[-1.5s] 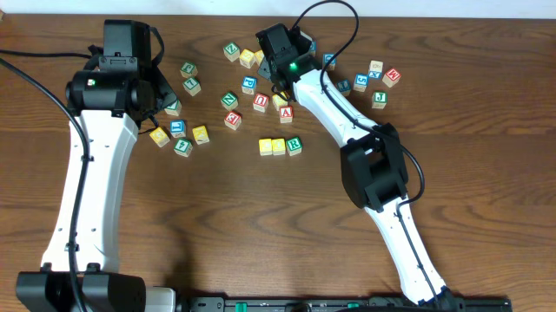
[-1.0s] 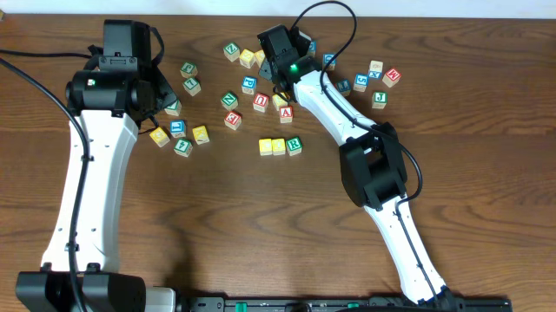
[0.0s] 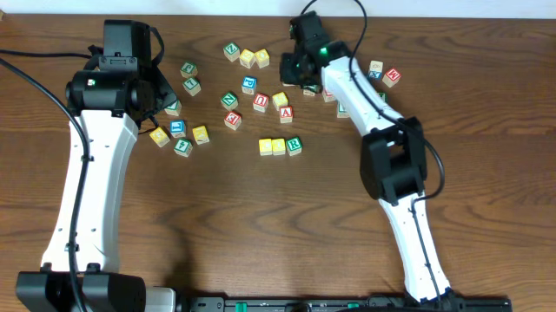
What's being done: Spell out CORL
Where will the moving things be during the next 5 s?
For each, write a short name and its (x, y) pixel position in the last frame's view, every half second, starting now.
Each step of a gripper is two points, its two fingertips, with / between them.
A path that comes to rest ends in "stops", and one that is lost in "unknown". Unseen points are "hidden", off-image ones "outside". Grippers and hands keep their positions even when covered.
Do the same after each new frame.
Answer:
blue L block: (289, 77) (303, 102) (316, 127) (310, 146) (311, 148) (310, 148) (310, 148) (304, 148) (299, 148) (298, 148) hidden
robot's left gripper: (135, 103)/(157, 93) (135, 101)/(157, 91) (135, 99)/(157, 90) (135, 100)/(157, 91) (137, 100)/(159, 91) (158, 104)/(179, 96) (187, 107)/(208, 102) (188, 106)/(209, 101) (190, 111)/(211, 107) (187, 113)/(208, 109) (172, 113)/(193, 107)
robot's right gripper: (286, 74)/(293, 75) (308, 75)/(317, 74) (315, 118)/(324, 116) (304, 145)/(313, 143) (304, 145)/(318, 143) (324, 150)/(324, 150) (325, 154)/(325, 154) (314, 150)/(314, 150) (308, 150)/(308, 150) (290, 157)/(290, 157) (285, 160)/(285, 160)

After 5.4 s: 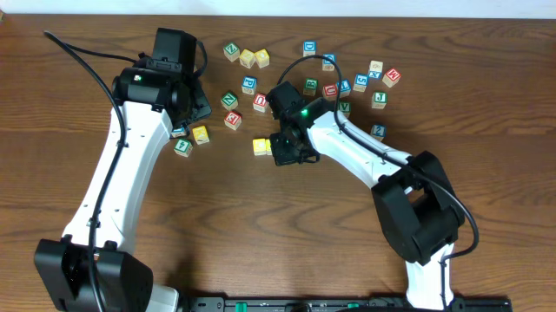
robot's left gripper: (172, 113)/(193, 107) (172, 113)/(193, 107) (172, 113)/(193, 107) (172, 113)/(193, 107) (172, 115)/(193, 109) (172, 115)/(193, 109) (170, 115)/(192, 110) (77, 117)/(118, 96) (73, 119)/(121, 94) stops
robot's right gripper: (286, 157)/(286, 157) (286, 156)/(286, 156) (294, 165)/(294, 165) (297, 159)/(297, 159) (297, 158)/(297, 158) (296, 157)/(296, 157) (302, 144)/(302, 144) (395, 102)/(409, 105) (411, 104)/(462, 116) (418, 97)/(471, 103) (404, 168)/(451, 168)

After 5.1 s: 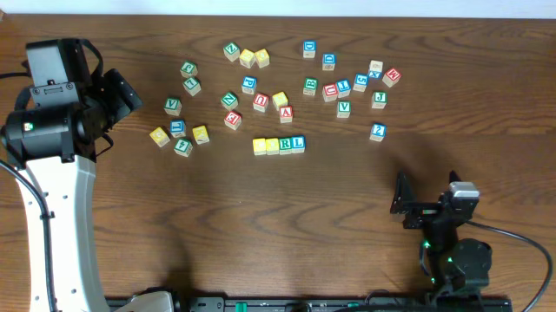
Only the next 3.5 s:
robot's left gripper: (73, 119)/(121, 94) (73, 119)/(121, 94) (73, 119)/(121, 94) (77, 117)/(131, 98) (114, 175)/(164, 166) (123, 181)/(172, 176) stops

